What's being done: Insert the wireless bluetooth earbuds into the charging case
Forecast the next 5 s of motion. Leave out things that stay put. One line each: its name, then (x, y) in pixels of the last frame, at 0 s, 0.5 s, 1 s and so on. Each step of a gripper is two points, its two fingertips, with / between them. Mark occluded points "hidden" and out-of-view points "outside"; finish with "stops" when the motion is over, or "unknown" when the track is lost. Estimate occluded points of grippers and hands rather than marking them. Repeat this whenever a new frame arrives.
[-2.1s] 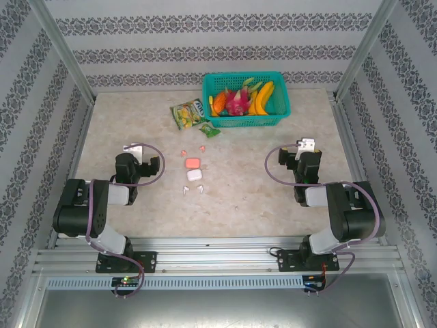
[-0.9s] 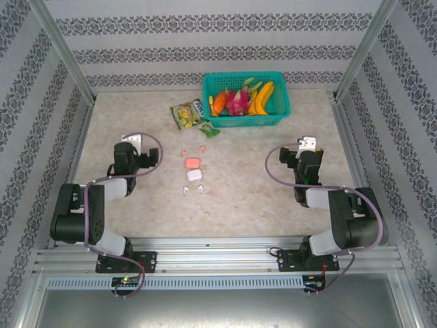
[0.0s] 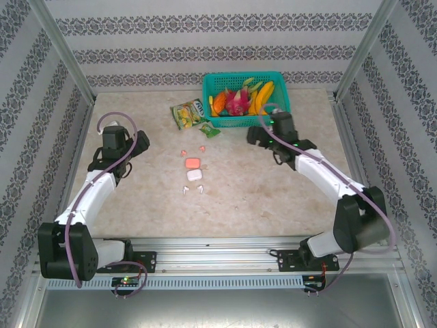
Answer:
white charging case: (195, 175) (195, 175) (195, 175) (195, 175) (195, 175) (195, 175) hidden hidden hidden (245, 156) (245, 152)
robot's left gripper: (120, 149)/(141, 137) (129, 161)/(148, 146) (132, 162)/(149, 146) (134, 161)/(151, 145) (134, 161)/(151, 145) (136, 162)/(152, 146) (136, 162)/(152, 146) (136, 160)/(152, 144) (166, 154)/(183, 142) (208, 160)/(225, 153) (227, 155)/(240, 151)
robot's right gripper: (253, 133)/(274, 138) (201, 164)/(222, 162) (189, 174)/(210, 170) (186, 174)/(205, 170) (187, 178)/(206, 173) (189, 177)/(204, 173) (190, 178)/(203, 174) (196, 175)/(210, 171) (227, 162)/(240, 163) (239, 154)/(250, 161) (242, 147)/(249, 158)

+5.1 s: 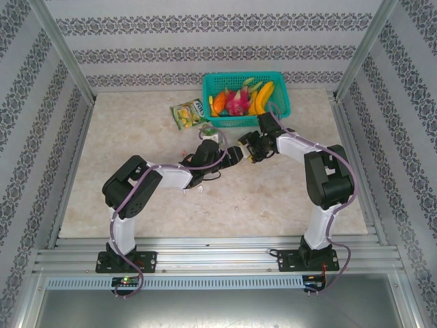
white charging case: (244, 151) (244, 149) (244, 149) (244, 149) (244, 148) (231, 137) (218, 139) stops
robot's left gripper: (229, 156)/(241, 152) (237, 153)/(246, 150) (239, 151)/(246, 148) (242, 149)/(246, 147) (242, 149)/(245, 147) (228, 139)/(231, 138) (216, 141)/(218, 140) stops
robot's right gripper: (241, 145)/(248, 156) (241, 141)/(247, 153) (241, 143)/(247, 154) (241, 142)/(247, 153) (242, 140)/(249, 154) (250, 131)/(259, 145) (230, 145)/(241, 149) (227, 144)/(238, 147) (224, 144)/(234, 147) (237, 147)/(246, 152) (227, 142)/(236, 145)

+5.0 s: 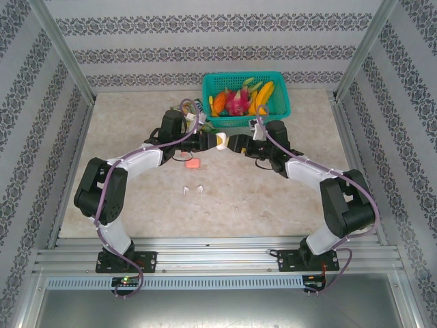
white charging case: (221, 141) (222, 141) (223, 141) (226, 139) (229, 137) (230, 137) (230, 137) (230, 137) (232, 138) (235, 136) (228, 139)
robot's left gripper: (219, 142)/(221, 142) (219, 142)/(222, 142) (221, 142)/(223, 141) (225, 141)/(226, 140) (227, 138)/(229, 138) (228, 139)/(230, 138) (229, 139)/(230, 138) (229, 138)/(230, 138) (227, 139)/(234, 137) (211, 126)/(226, 125) (183, 123)/(206, 126)
robot's right gripper: (227, 142)/(236, 145) (227, 141)/(235, 145) (231, 146)/(240, 150) (242, 145)/(247, 149) (237, 144)/(240, 146) (235, 141)/(238, 143) (234, 141)/(235, 143) (234, 141)/(234, 142) (235, 143)/(235, 143) (239, 143)/(240, 143) (235, 143)/(236, 143)

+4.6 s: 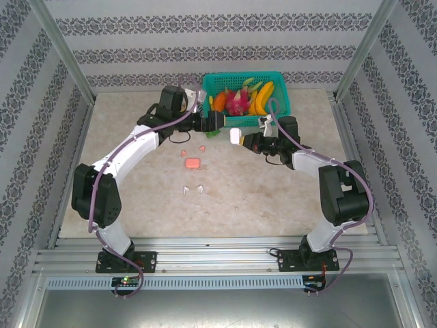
white charging case: (236, 136) (227, 139) (229, 137) (228, 138) (225, 142) (223, 146) stops
robot's left gripper: (207, 121)/(224, 121) (180, 123)/(203, 126) (165, 118)/(191, 122) (192, 123)/(212, 132) (204, 140)/(217, 149) (209, 144)/(219, 150) (212, 143)/(219, 148) (213, 146)/(219, 150) (214, 149)/(219, 152) stops
robot's right gripper: (240, 142)/(240, 142) (234, 143)/(234, 143) (240, 141)/(240, 140) (236, 135)/(236, 135) (231, 143)/(231, 142) (229, 146)/(230, 146) (227, 145)/(227, 145) stops

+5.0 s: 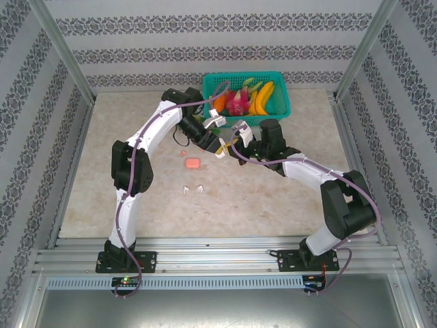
white charging case: (221, 148) (221, 149) (220, 150) (212, 143) (198, 137) (187, 138) (184, 138) (174, 131) (160, 124) (150, 121) (145, 119)
robot's left gripper: (217, 152)/(220, 154) (218, 152)/(220, 153) (217, 153)/(219, 154) (209, 148)/(212, 150) (201, 139)/(204, 141) (182, 135)/(186, 137) (185, 143)/(189, 146) (175, 134)/(179, 137) (159, 126)/(163, 128) (152, 124)/(156, 125) (147, 122)/(151, 123)
robot's right gripper: (226, 147)/(226, 147) (226, 147)/(226, 147) (232, 138)/(240, 133) (254, 119)/(273, 119) (248, 136)/(263, 142) (225, 160)/(244, 161) (213, 173)/(228, 172) (199, 180)/(212, 178) (187, 179)/(198, 180) (184, 182)/(195, 185) (181, 183)/(192, 185)

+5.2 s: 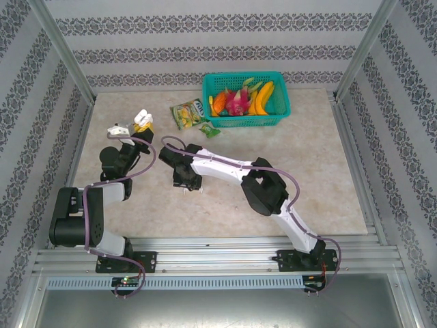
white charging case: (143, 119) (142, 119) (141, 119) (141, 119) (141, 119) (143, 118) (145, 115) (179, 128) (201, 137) (214, 131) (229, 124)
robot's left gripper: (145, 122)/(149, 123) (144, 122)/(148, 123) (144, 122)/(148, 123) (144, 122)/(148, 123) (144, 122)/(148, 123) (144, 122)/(148, 123) (148, 119)/(152, 120) (181, 132)/(184, 134) (202, 140)/(205, 143) (215, 135)/(217, 137) (228, 127)/(232, 130)
robot's right gripper: (183, 184)/(193, 186) (182, 185)/(193, 187) (183, 188)/(193, 189) (183, 188)/(191, 189) (184, 188)/(190, 189) (183, 181)/(190, 182) (211, 174)/(217, 175) (241, 162)/(247, 164) (243, 142)/(249, 144) (243, 121)/(249, 123) (240, 109)/(245, 110)

